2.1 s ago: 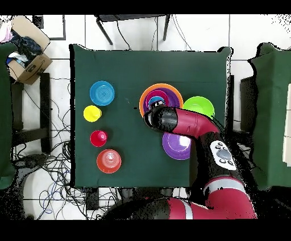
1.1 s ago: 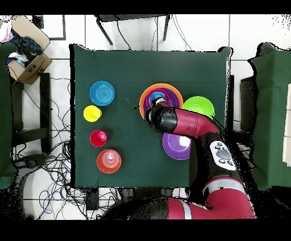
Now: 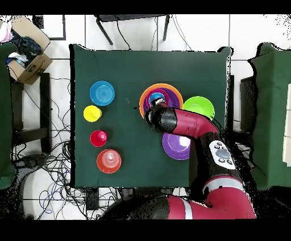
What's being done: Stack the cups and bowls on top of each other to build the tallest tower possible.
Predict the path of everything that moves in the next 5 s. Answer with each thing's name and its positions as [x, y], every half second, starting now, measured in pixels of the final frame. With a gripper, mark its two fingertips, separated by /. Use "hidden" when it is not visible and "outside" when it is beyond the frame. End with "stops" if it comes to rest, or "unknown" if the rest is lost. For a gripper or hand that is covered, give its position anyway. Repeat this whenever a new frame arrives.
small light blue cup: [157, 101] [156, 103] [156, 108] [156, 110] [156, 109] [156, 105] [156, 103] hidden hidden [156, 103] [156, 103]
magenta cup: [157, 100] [156, 102] [156, 107] [156, 109] [156, 108] [156, 105] stops
gripper: [161, 106]/[161, 106] [160, 108]/[160, 108] [158, 105]/[161, 113] [158, 106]/[161, 113] [158, 105]/[162, 113] [161, 99]/[164, 107] [163, 92]/[166, 100] [162, 91]/[165, 100] [150, 94]/[154, 103] [139, 95]/[144, 103] [137, 98]/[142, 107]

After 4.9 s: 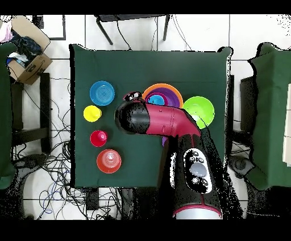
gripper: [137, 97]/[142, 106] [135, 100]/[140, 109] [135, 103]/[140, 111] [143, 101]/[147, 110] [156, 91]/[160, 101] [180, 78]/[182, 88] [196, 77]/[198, 87] [195, 84]/[196, 94] [191, 87]/[193, 96] [193, 84]/[194, 93] [193, 82]/[195, 92]

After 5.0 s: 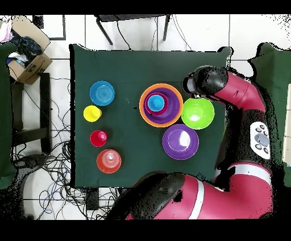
gripper: [193, 82]/[195, 92] [194, 82]/[195, 91] [198, 81]/[199, 90] [202, 82]/[202, 91] [197, 88]/[198, 96] [194, 90]/[195, 99] [193, 90]/[194, 99] [192, 90]/[193, 99] [191, 92]/[191, 100] [190, 93]/[191, 101] [191, 95]/[192, 103]

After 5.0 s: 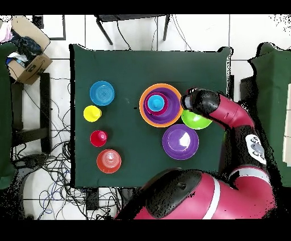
lime green bowl: [198, 113] [199, 116] [201, 120] [201, 120] [203, 123] [204, 124] [204, 124] [205, 124] [205, 126] [202, 126] [196, 120]
light purple bowl: [181, 141] [180, 143] [179, 144] [179, 145] stops
gripper: [192, 95]/[193, 104] [196, 100]/[197, 108] [198, 102]/[199, 111] [195, 105]/[197, 113] [198, 109]/[199, 111] [199, 109]/[199, 111] [200, 111]/[200, 111] [204, 110]/[204, 110] [203, 111]/[203, 111] [197, 110]/[197, 110] [190, 103]/[190, 103]

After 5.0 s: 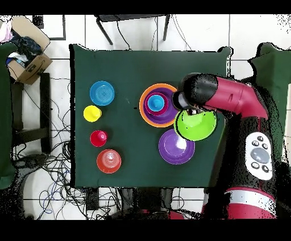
lime green bowl: [196, 121] [191, 109] [188, 101] [181, 95] [172, 94] [167, 90] [164, 86] [160, 82] [158, 81] stops
gripper: [191, 105]/[191, 105] [186, 92]/[186, 92] [182, 84]/[182, 84] [173, 78]/[173, 78] [165, 79]/[165, 79] [162, 75]/[162, 75] [159, 69]/[159, 69] [154, 67]/[154, 67] stops

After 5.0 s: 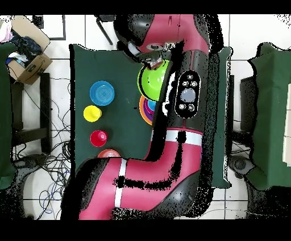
lime green bowl: [159, 80] [157, 82] [151, 81] [152, 79] [156, 80] [158, 83] [156, 84] [153, 86] [152, 89] [153, 90] [151, 88]
gripper: [154, 66]/[154, 66] [151, 69]/[151, 69] [146, 67]/[146, 67] [148, 64]/[148, 64] [155, 66]/[155, 66] [157, 69]/[157, 69] [154, 69]/[154, 69] [149, 72]/[149, 72] [149, 75]/[149, 75] [149, 76]/[149, 76] [146, 73]/[146, 73]

